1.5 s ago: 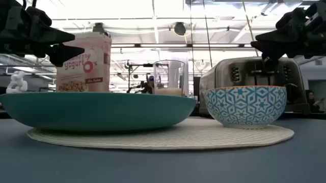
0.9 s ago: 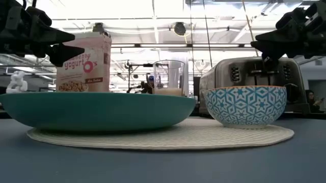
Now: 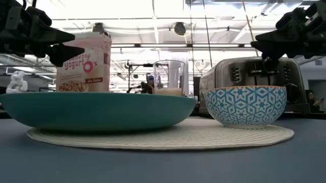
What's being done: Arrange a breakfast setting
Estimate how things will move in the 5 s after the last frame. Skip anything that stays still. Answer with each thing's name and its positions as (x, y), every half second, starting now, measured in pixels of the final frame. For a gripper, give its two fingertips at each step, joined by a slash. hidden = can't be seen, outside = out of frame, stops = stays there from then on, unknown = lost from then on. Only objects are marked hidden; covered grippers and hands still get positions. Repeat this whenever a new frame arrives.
pink cereal box: (83, 74) (83, 74) (83, 74) (83, 74) (83, 74) (83, 74) (83, 74) (81, 75) (78, 75) (75, 75) (74, 74)
robot's left gripper: (84, 52)/(74, 40) (84, 51)/(74, 40) (82, 23)/(71, 9) (74, 7)/outside (83, 3)/outside outside (96, 26)/(101, 28) (94, 42)/(97, 45) (95, 52)/(97, 54) (96, 54)/(97, 55) (97, 54)/(97, 54)

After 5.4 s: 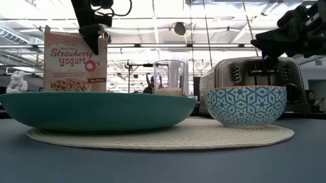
pink cereal box: (75, 74) (83, 53) (88, 40) (89, 36) (91, 33) (92, 30) (91, 28) stops
robot's left gripper: (97, 52)/(97, 52) (101, 29)/(101, 29) (104, 13)/(104, 13) (106, 8)/(106, 8) (106, 3)/(106, 3) outside outside stops
robot's right gripper: (255, 43)/(251, 48) (252, 42)/(245, 53) (251, 29)/(243, 46) outside/(247, 17) (233, 5)/(226, 22) (205, 6)/(202, 19) (173, 14)/(174, 25) (144, 21)/(145, 32) (126, 31)/(128, 41) (122, 31)/(123, 39) (122, 32)/(123, 36)

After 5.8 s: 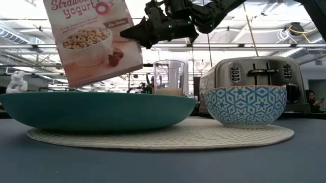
pink cereal box: (91, 26) (91, 26) (91, 28) (90, 28) (90, 27) (91, 23) (98, 17) (112, 4) (125, 1) (138, 0) (144, 0)
robot's left gripper: outside outside outside (107, 1)/outside outside outside outside outside outside (73, 15)/(76, 10) (76, 28)/(81, 25)
robot's right gripper: (122, 32)/(123, 36) (122, 32)/(123, 36) (123, 32)/(123, 36) (123, 32)/(123, 36) (123, 31)/(123, 35) (124, 27)/(124, 31) (128, 21)/(129, 25) (140, 8)/(140, 12) outside outside outside

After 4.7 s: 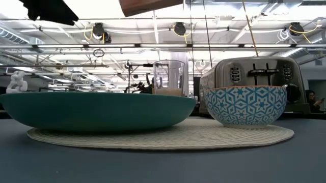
robot's left gripper: (75, 23)/(79, 19) (76, 32)/(81, 28) (79, 29)/(89, 28) (90, 20)/(99, 17) (111, 12)/(114, 3) (117, 19)/(118, 8) (121, 17)/(121, 5) (129, 26)/(129, 15) (132, 19)/(132, 7) (145, 16)/(147, 4) (146, 12)/(147, 1)

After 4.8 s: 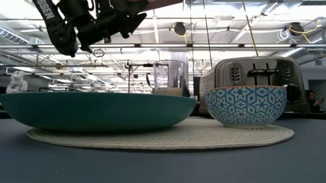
robot's left gripper: (146, 12)/(147, 1) (145, 13)/(147, 2) (145, 13)/(146, 1) (147, 4)/outside (147, 5)/outside (146, 7)/outside (147, 4)/outside (147, 3)/outside (147, 4)/outside stops

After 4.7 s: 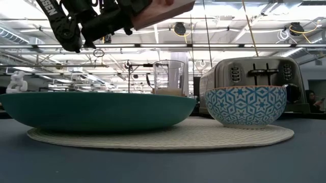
pink cereal box: (150, 0) (146, 0) (142, 0) (139, 0) (132, 0) (131, 0) (133, 0) (136, 0) (137, 0) (140, 0) (145, 0)
robot's left gripper: (149, 6)/outside (148, 3)/outside outside outside outside outside (85, 15)/outside (69, 10)/outside (59, 3)/outside outside (80, 3)/outside
robot's right gripper: outside outside outside/(221, 6) (235, 2)/(227, 17) (238, 9)/(230, 24) (238, 9)/(230, 24) (238, 9)/(230, 24) (238, 9)/(230, 24) (238, 9)/(230, 24) (238, 9)/(230, 24) (231, 9)/(225, 28)

